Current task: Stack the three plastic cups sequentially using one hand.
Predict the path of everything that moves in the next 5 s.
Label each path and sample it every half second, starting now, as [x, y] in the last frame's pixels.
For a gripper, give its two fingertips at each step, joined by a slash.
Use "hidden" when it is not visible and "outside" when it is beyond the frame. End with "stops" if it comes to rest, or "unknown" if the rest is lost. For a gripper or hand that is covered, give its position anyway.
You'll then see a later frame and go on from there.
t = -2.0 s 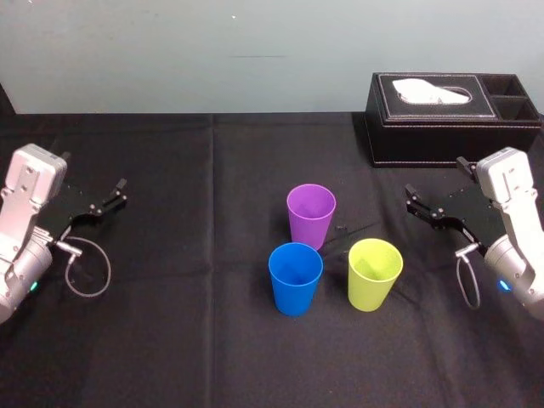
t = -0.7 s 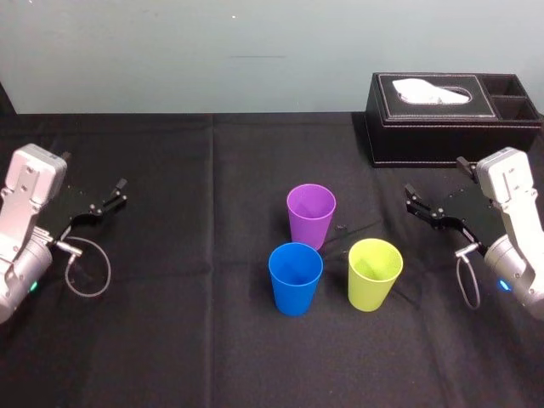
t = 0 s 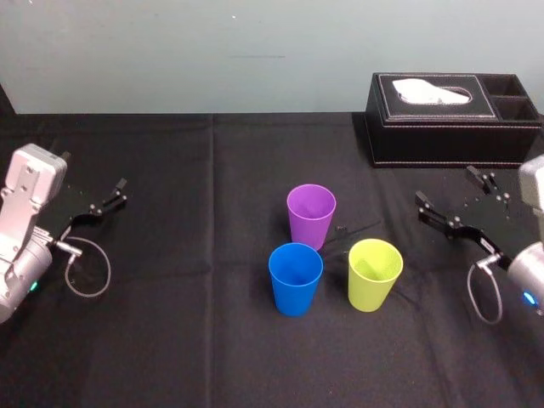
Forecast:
robot's right gripper: [418, 194]/[465, 172] [433, 212]/[477, 185] [430, 251]/[468, 217] [406, 301]/[439, 261] [386, 308]/[417, 268] [370, 304]/[400, 263] [352, 288]/[382, 249] [347, 282]/[378, 244] [351, 277]/[375, 247] [351, 276]/[374, 248] [351, 272]/[374, 243]

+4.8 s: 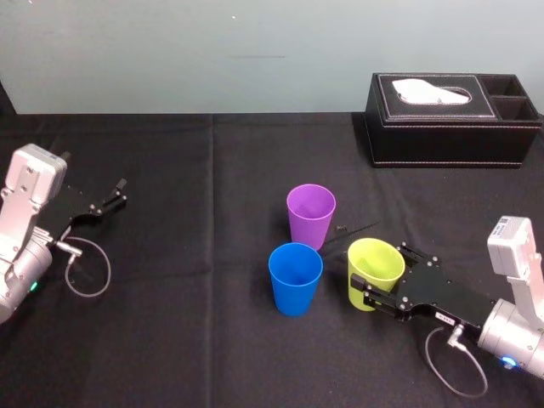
lime green plastic cup: [374, 273] [382, 251] [386, 200] [349, 173] [329, 173] [316, 175] [313, 179] [313, 183] [314, 182] [312, 199] [311, 209]
robot's right gripper: [352, 276]/[374, 248] [358, 255]/[383, 225] [361, 201]/[388, 173] [323, 175]/[350, 146] [299, 176]/[324, 148] [293, 176]/[317, 148] [291, 182]/[314, 155] [291, 185]/[315, 158] [291, 185]/[315, 157] [288, 190]/[320, 154] [288, 190]/[320, 154]

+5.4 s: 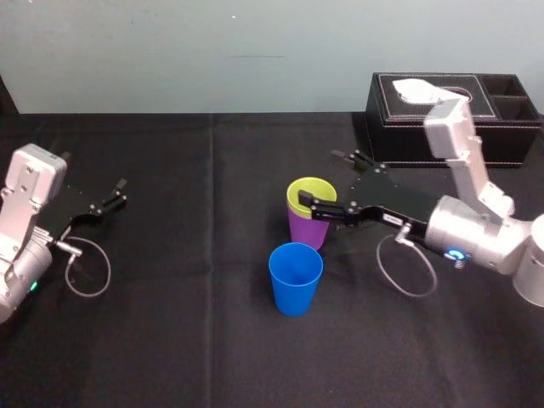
blue plastic cup: [295, 278] [295, 278] [295, 278] [295, 278] [295, 278] [295, 278] [295, 278] [294, 278] [294, 267] [299, 231] [308, 185]
robot's right gripper: [299, 193]/[330, 158] [341, 225]/[366, 186] [330, 281]/[352, 237] [315, 298]/[335, 253] [300, 304]/[318, 258] [282, 298]/[300, 254] [280, 298]/[296, 256] [282, 292]/[295, 260] [282, 286]/[295, 254] [282, 247]/[298, 214] [293, 190]/[314, 160]

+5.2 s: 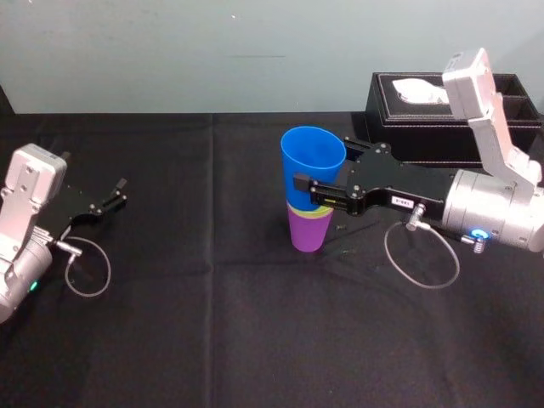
blue plastic cup: [311, 167] [309, 166] [309, 168] [310, 171] [311, 174] [311, 192] [311, 204] stops
robot's right gripper: [294, 178]/[315, 149] [291, 175]/[311, 149] [293, 177]/[314, 152] [296, 179]/[317, 154] [296, 183]/[316, 160] [294, 187]/[319, 157] [293, 189]/[321, 155] [293, 189]/[321, 156] [332, 162]/[364, 133] [383, 157]/[421, 135] [400, 168]/[439, 149]

